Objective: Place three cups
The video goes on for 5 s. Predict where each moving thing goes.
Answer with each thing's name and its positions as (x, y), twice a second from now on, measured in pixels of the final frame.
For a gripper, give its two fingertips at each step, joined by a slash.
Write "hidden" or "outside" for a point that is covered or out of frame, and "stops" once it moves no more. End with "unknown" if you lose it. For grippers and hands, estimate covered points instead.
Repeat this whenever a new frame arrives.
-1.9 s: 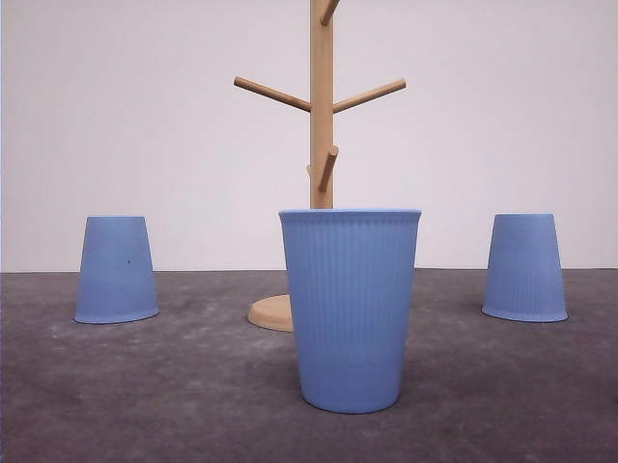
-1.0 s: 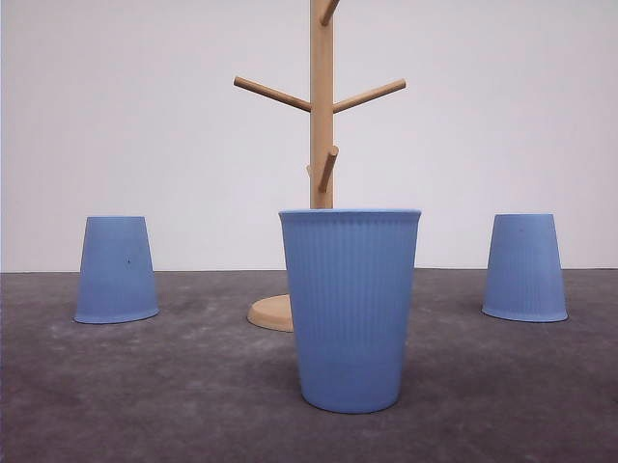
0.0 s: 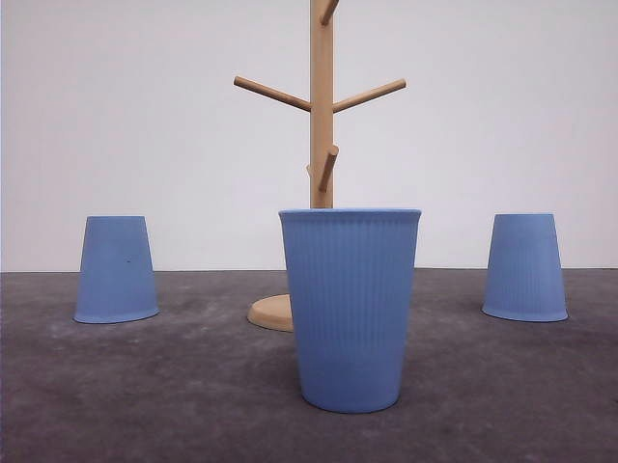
blue ribbed cup: (116, 270) (116, 270) (116, 270) (116, 270) (119, 264) (141, 199) (191, 44) (229, 83) (248, 110) stops
robot's left gripper: outside outside/(14, 186) (39, 208)/(95, 188) (79, 239)/(130, 234) (106, 257)/(128, 256) (136, 174)/(155, 167) (182, 20)/(195, 1) (234, 84)/(248, 63) (224, 107)/(251, 69) (152, 72)/(189, 51) outside
robot's right gripper: outside (612, 204)/outside (577, 196)/outside (575, 194)/outside (574, 194)/outside (574, 194)/outside (572, 192)/outside (572, 192)/outside (573, 193)/outside (566, 189)/outside (517, 188)/(582, 204)

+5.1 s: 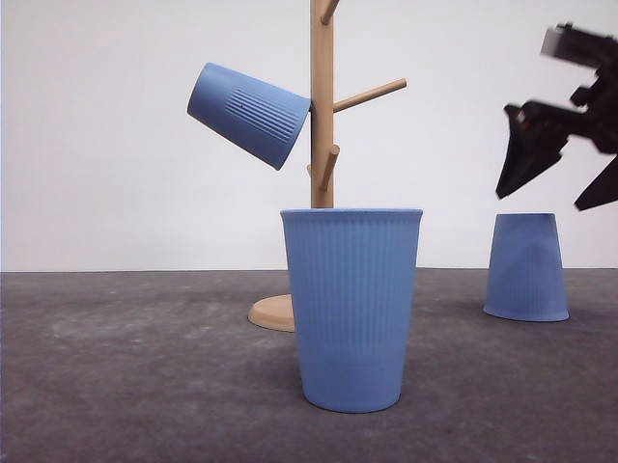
blue ribbed cup: (524, 268) (524, 268) (524, 268) (492, 152) (456, 65) (411, 74) (392, 100) (392, 116) stops
blue ribbed cup: (350, 307) (350, 307) (350, 307) (350, 307) (350, 307) (350, 307) (350, 307) (350, 307) (348, 306) (333, 301) (361, 232)
robot's left gripper: outside outside outside outside outside outside outside (43, 64)/(94, 14) (245, 190)/(292, 152) (300, 319)/(307, 317) (365, 224)/(365, 223)
robot's right gripper: (510, 198)/(573, 212) (492, 247)/(550, 256) (499, 245)/(525, 249) (480, 150)/(496, 162) (456, 8)/(461, 31) (400, 30)/(409, 52) (380, 48)/(405, 86) outside/(480, 17) outside outside outside

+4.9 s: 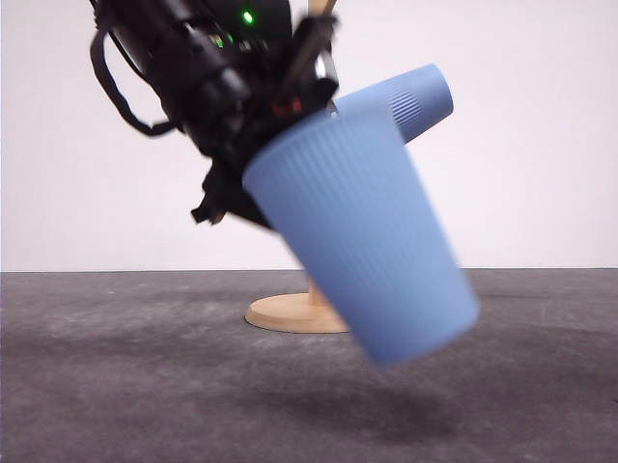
blue ribbed cup: (361, 232) hidden hidden hidden hidden hidden hidden hidden (428, 109) (364, 158) (338, 179)
robot's left gripper: (355, 275)/(356, 274) outside outside outside outside outside outside (147, 83)/(167, 42) (52, 136)/(85, 121) stops
robot's right gripper: outside outside outside outside outside outside outside outside/(477, 2) (445, 98)/(474, 124) (367, 153)/(398, 175) (341, 170)/(387, 195)

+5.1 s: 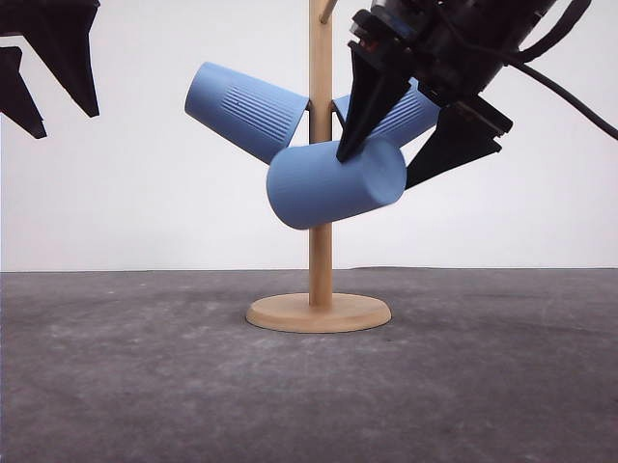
robot's left gripper: (51, 136)/(85, 122) (49, 137)/(83, 122) (43, 138)/(78, 124) (29, 142)/(65, 127) outside/(28, 43) outside outside outside outside outside outside
robot's right gripper: (336, 164)/(382, 190) (328, 151)/(372, 178) (309, 79)/(347, 118) outside/(486, 19) outside outside stops

